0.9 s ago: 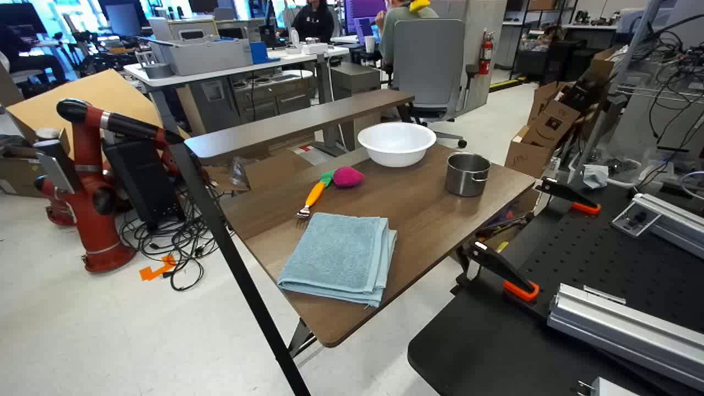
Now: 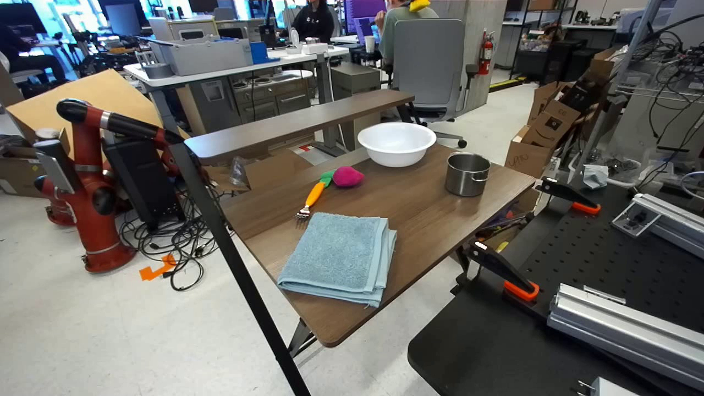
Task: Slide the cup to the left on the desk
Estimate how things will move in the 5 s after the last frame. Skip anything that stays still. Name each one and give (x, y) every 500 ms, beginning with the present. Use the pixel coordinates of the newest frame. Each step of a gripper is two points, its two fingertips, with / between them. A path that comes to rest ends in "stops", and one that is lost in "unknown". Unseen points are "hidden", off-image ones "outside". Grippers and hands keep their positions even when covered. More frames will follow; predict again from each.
gripper: outside outside/(532, 1) (514, 59)/(486, 77) (527, 77)/(506, 92) (536, 79)/(520, 97) (505, 104)/(498, 126) (491, 124)/(495, 144) (497, 134)/(508, 151) (484, 143)/(496, 159) (474, 151)/(489, 166) (474, 146)/(490, 161)

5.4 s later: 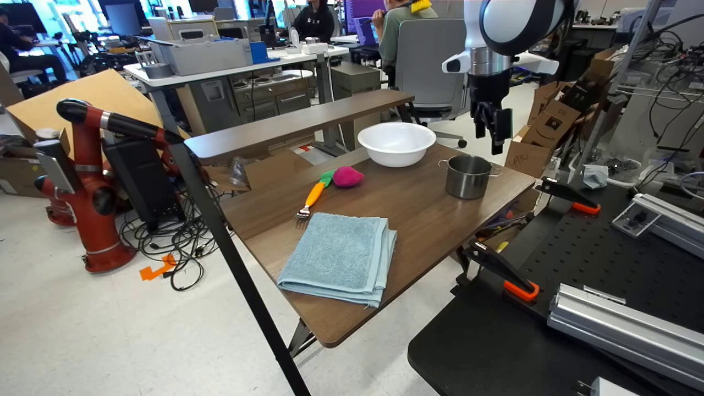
small steel pot: (469, 177) (469, 177) (469, 177) (463, 175) (454, 173) (441, 172) (425, 174) (411, 179) (397, 187) (382, 191) (371, 192)
gripper: (481, 138)/(497, 153) (492, 147)/(509, 162) (498, 155)/(515, 171) (481, 155)/(497, 172) (469, 159)/(485, 176) (450, 155)/(467, 172) (428, 158)/(448, 175) (414, 162)/(437, 179) (399, 169)/(426, 185) (381, 174)/(410, 190) (369, 169)/(397, 186)

